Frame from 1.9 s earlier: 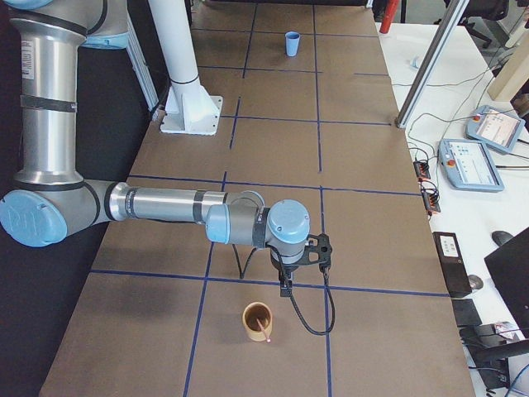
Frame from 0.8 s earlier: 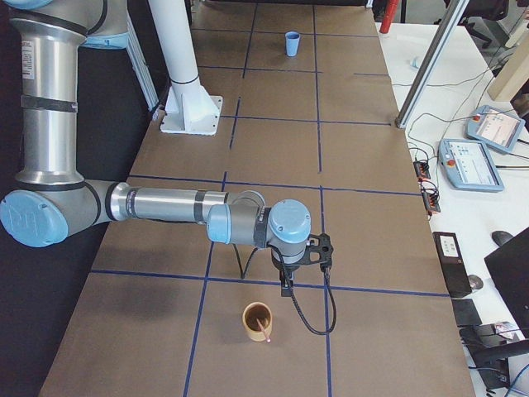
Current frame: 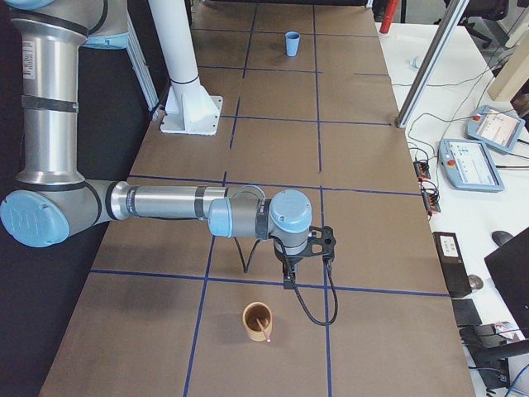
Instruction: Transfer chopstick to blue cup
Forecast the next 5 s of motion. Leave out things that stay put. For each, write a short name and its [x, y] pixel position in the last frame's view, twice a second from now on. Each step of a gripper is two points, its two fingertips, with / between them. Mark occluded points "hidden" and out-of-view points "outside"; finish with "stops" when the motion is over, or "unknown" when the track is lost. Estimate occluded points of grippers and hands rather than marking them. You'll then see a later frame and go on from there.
blue cup: [292, 44] [292, 44] [292, 44] [292, 44] [292, 44] [293, 41] [295, 38] [292, 60] [290, 79] [288, 96] [286, 108]
robot's left gripper: outside [294, 8]/[295, 14] [294, 22]/[295, 28] [291, 31]/[292, 38] [290, 37]/[290, 41] [290, 38]/[290, 39] [294, 32]/[294, 33] [290, 55]/[290, 56] [287, 88]/[287, 88] [283, 100]/[283, 100] [280, 97]/[283, 104]
robot's right gripper: [290, 250]/[290, 281] [291, 249]/[291, 279] [291, 248]/[291, 279] [292, 248]/[292, 278] [292, 248]/[293, 278] [293, 248]/[293, 278] [299, 243]/[300, 272] [298, 244]/[299, 274] [299, 242]/[301, 272] stops

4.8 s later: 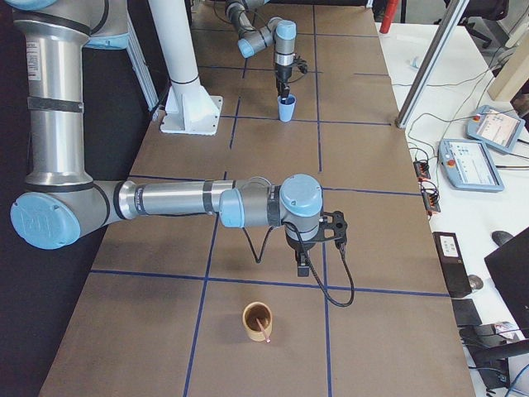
pink chopstick: [262, 329] [262, 329] [262, 329] [262, 329] [262, 329] hidden hidden hidden hidden [266, 322] [283, 284]
tan wooden cup: [257, 321] [257, 321] [257, 321] [257, 321] [257, 321] hidden hidden hidden hidden [231, 346] [231, 346]
robot's left gripper: [280, 100]/[282, 104] [286, 85]/[291, 94] [296, 56]/[302, 65] [302, 48]/[307, 56] stops
robot's right gripper: [301, 240]/[303, 269] [300, 241]/[302, 271] [290, 250]/[292, 281] [265, 274]/[261, 307] [253, 312]/[247, 346] [261, 326]/[253, 358] [269, 333]/[264, 353] [271, 342]/[270, 345] [284, 342]/[284, 344] [305, 330]/[304, 333] [338, 275]/[338, 277]

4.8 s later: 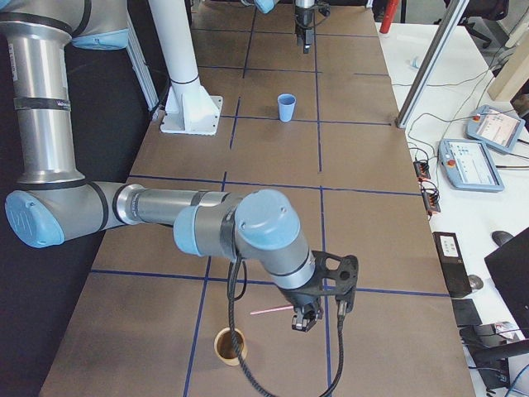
pink chopstick: [278, 309] [292, 235] [306, 160] [320, 86] [305, 79] [294, 79] [295, 89] [295, 96] stops
robot's left gripper: [299, 47]/[305, 54] [299, 45]/[304, 52] [308, 35]/[310, 43] [314, 23]/[314, 32] [316, 11]/[315, 20] [315, 10]/[313, 19] [313, 10]/[311, 19] [313, 11]/[311, 20] [313, 10]/[311, 20] [311, 2]/[309, 11] outside
robot's right gripper: [322, 308]/[322, 310] [360, 203]/[360, 205] [363, 123]/[363, 124] [349, 76]/[349, 77] [322, 65]/[322, 66] [316, 62]/[316, 63] [316, 71]/[316, 72] [315, 72]/[315, 75] [310, 64]/[311, 76] [305, 86]/[308, 100] [317, 134]/[325, 151]

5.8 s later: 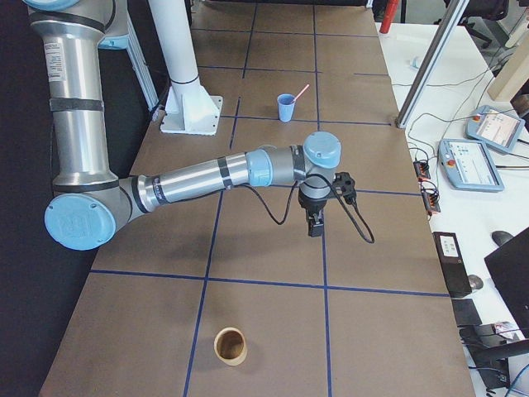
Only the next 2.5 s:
robot's right gripper: [304, 211]/[310, 237] [297, 242]/[301, 269] [295, 263]/[297, 293] [298, 258]/[297, 289] [294, 257]/[291, 287] [294, 257]/[291, 287]

